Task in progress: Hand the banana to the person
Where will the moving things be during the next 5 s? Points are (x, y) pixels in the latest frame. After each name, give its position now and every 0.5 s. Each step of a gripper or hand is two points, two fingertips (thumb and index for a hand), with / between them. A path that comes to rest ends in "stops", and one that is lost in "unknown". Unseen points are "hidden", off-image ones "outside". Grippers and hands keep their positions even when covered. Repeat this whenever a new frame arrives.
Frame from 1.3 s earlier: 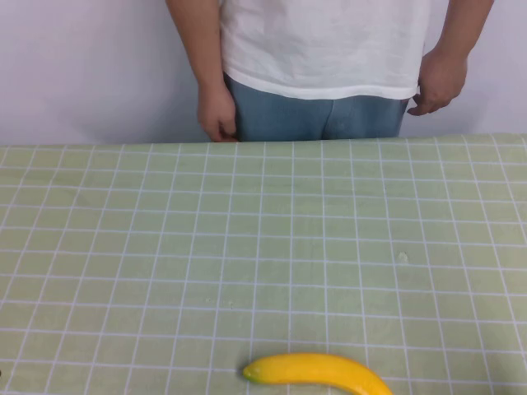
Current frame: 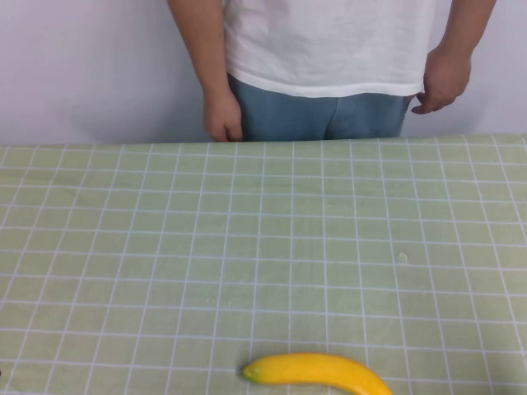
yellow banana: (323, 374) (323, 374) (323, 374) (323, 374) (323, 374) (323, 374) (307, 352) (282, 316) (278, 204) (286, 145) (288, 146)
hand on the left: (236, 138)/(235, 144) (232, 137)/(230, 144) (232, 138)/(231, 144) (235, 138)/(233, 144) (238, 138)/(235, 144) (240, 138)/(235, 143) (229, 143)/(246, 167) (209, 153)/(263, 208) (206, 152)/(276, 222) (239, 144)/(276, 198) (258, 146)/(271, 165)
robot's right gripper: outside outside outside outside (472, 294)/(481, 288) (372, 378)/(402, 341) outside/(375, 377) (357, 380)/(367, 360) (337, 174)/(352, 152) (331, 149)/(339, 128) (309, 138)/(337, 92)

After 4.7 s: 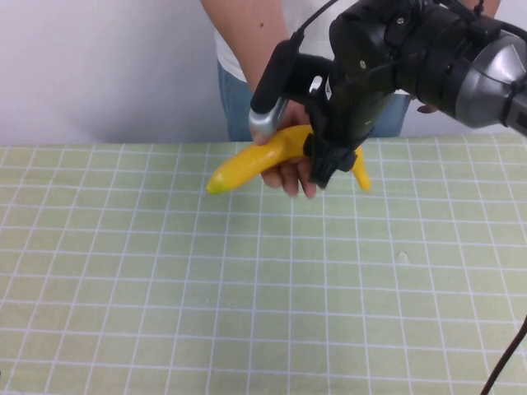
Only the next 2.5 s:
hand on the left: (259, 142)/(273, 183) (257, 148)/(270, 154) (266, 150)/(275, 146) (270, 149)/(279, 145) (266, 154)/(275, 151) (266, 156)/(276, 153)
robot's right gripper: (326, 146)/(338, 119) (329, 92)/(360, 47) (520, 48)/(520, 48) (522, 280)/(522, 280) outside outside

